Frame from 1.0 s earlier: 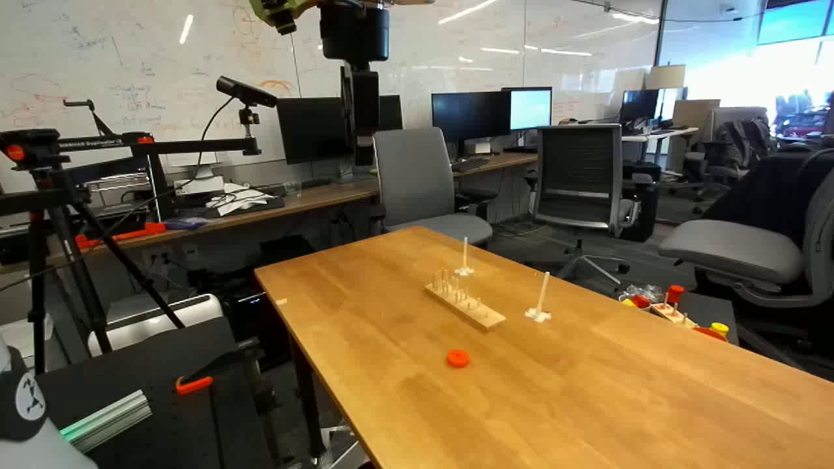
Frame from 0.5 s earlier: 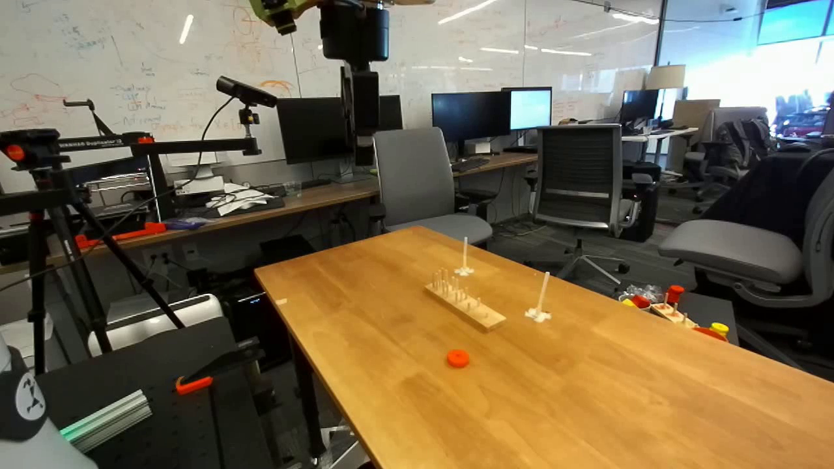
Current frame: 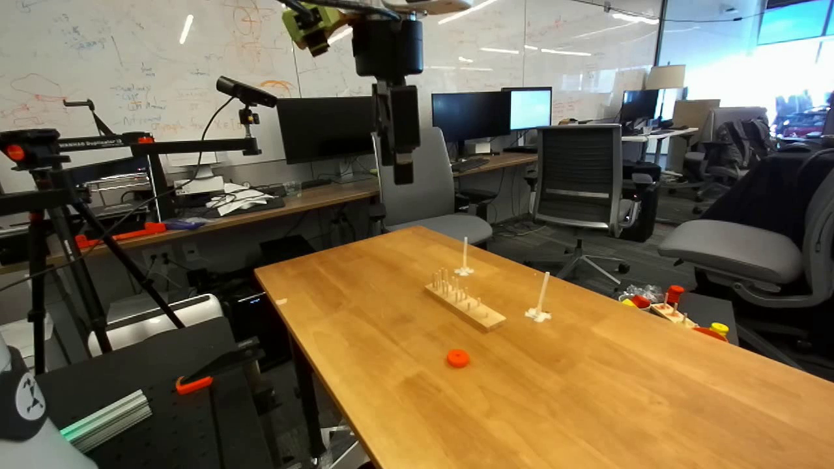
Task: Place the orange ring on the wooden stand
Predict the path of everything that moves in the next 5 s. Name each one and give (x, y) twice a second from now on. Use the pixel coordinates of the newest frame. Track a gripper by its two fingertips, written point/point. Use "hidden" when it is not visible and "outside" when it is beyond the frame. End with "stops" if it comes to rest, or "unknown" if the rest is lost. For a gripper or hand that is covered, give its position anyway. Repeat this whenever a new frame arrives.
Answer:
orange ring: (457, 358) (457, 358) (457, 358) (457, 358) (457, 358) (457, 358) (458, 358) (459, 355) (469, 345) (468, 296) (465, 288)
gripper: (406, 184)/(391, 167) (462, 249)/(441, 227) (471, 280)/(452, 255) (455, 320)/(439, 291) (451, 363)/(437, 331) (468, 369)/(454, 338) (468, 368)/(456, 339) (467, 362)/(463, 348) (478, 355)/(475, 340) (477, 304)/(474, 291) (473, 291)/(469, 279)

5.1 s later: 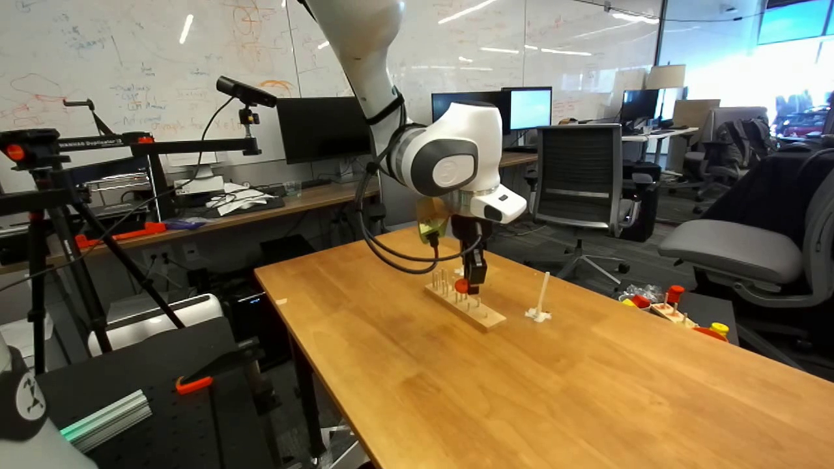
orange ring: (464, 287) (466, 292) (468, 296) (470, 299) (472, 301) (468, 300) (467, 302) stops
gripper: (472, 293)/(468, 281) (476, 297)/(472, 286) (475, 303)/(471, 292) (478, 306)/(474, 294) (480, 307)/(476, 296) (477, 306)/(473, 295) (474, 308)/(470, 296) (475, 312)/(469, 294) (479, 302)/(469, 276) (440, 270)/(433, 247) (394, 241)/(388, 219)

